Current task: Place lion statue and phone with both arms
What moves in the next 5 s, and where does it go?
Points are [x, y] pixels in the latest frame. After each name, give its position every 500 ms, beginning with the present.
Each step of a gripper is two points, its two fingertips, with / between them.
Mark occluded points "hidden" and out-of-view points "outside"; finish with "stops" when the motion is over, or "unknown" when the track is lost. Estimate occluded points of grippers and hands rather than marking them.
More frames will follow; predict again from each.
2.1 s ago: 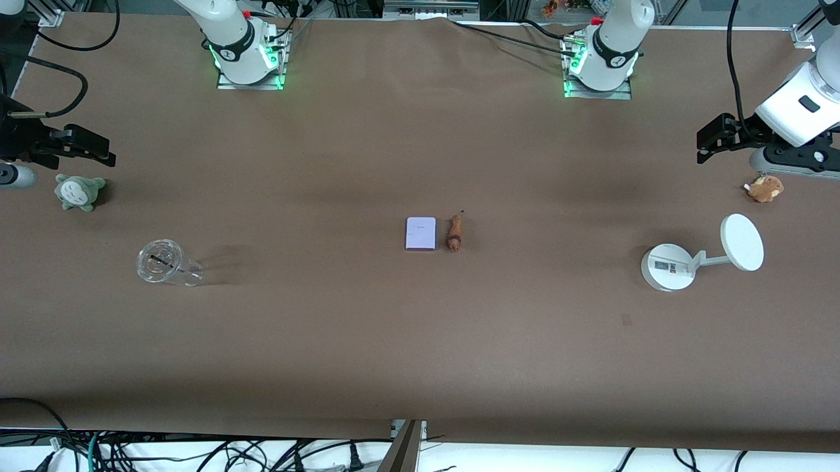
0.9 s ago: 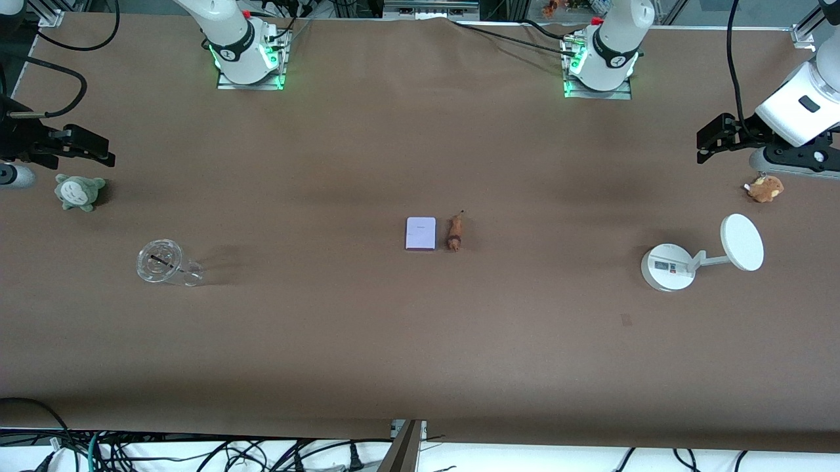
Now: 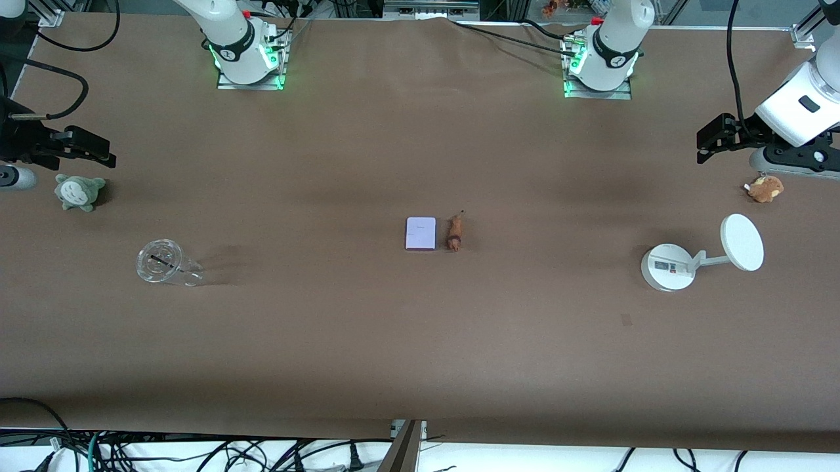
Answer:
robot's left gripper: [701, 158]/[757, 165] [696, 158]/[751, 165] [626, 180]/[671, 193] [535, 207]/[576, 217] [472, 226]/[508, 233] [446, 228]/[480, 234] [442, 233]/[470, 240] [457, 245]/[470, 248] [531, 260]/[545, 262] [600, 272]/[615, 273] [617, 273]/[631, 274]
robot's right gripper: [60, 165]/[112, 163] [75, 179]/[125, 177] [107, 207]/[154, 203] [176, 248]/[220, 243] [220, 263]/[260, 258] [256, 268]/[295, 264] [285, 269]/[323, 265] [327, 261]/[363, 260] [366, 249]/[401, 248] [401, 234]/[435, 232] [403, 234]/[437, 232]

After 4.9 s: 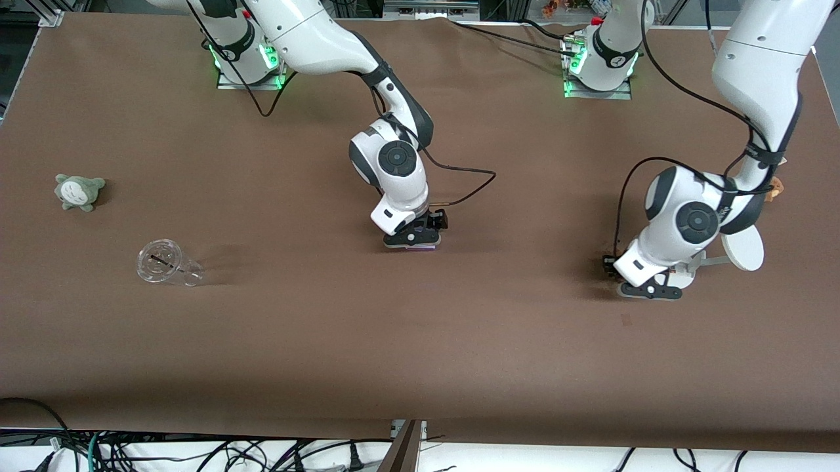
lavender folded phone: [420, 233] [420, 234] [418, 238] [348, 265] [279, 291] [260, 286] [244, 282] stops
robot's left gripper: [610, 273]/[624, 274] [601, 272]/[632, 277] [623, 261]/[666, 265] [679, 241]/[729, 242] [712, 189]/[767, 192] [709, 192]/[762, 192] [709, 167]/[763, 168] stops
robot's right gripper: [402, 234]/[436, 232] [405, 233]/[438, 231] [404, 239]/[433, 238] [348, 271]/[380, 270] [262, 291]/[294, 289] [227, 284]/[258, 284] [230, 281]/[260, 281] [225, 285]/[261, 285] [189, 289]/[229, 286] [110, 256]/[158, 252] [78, 213]/[129, 207]

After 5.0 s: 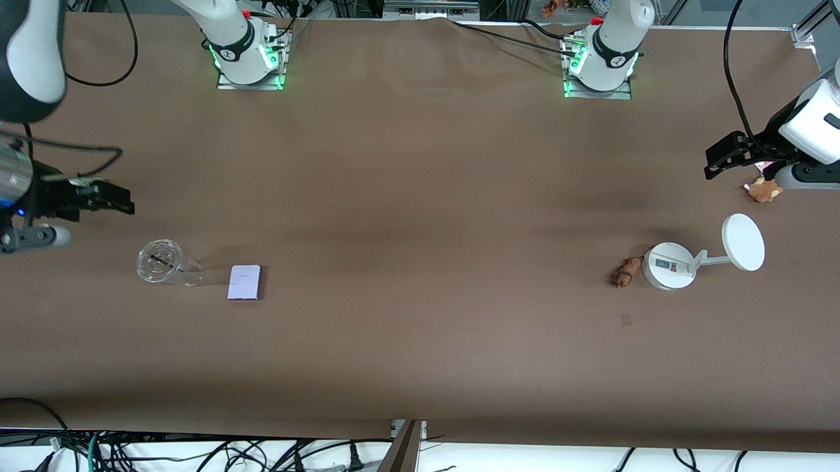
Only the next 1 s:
robot's right gripper: [80, 216]/[131, 210] [39, 168]/[91, 162] [54, 166]/[104, 161]

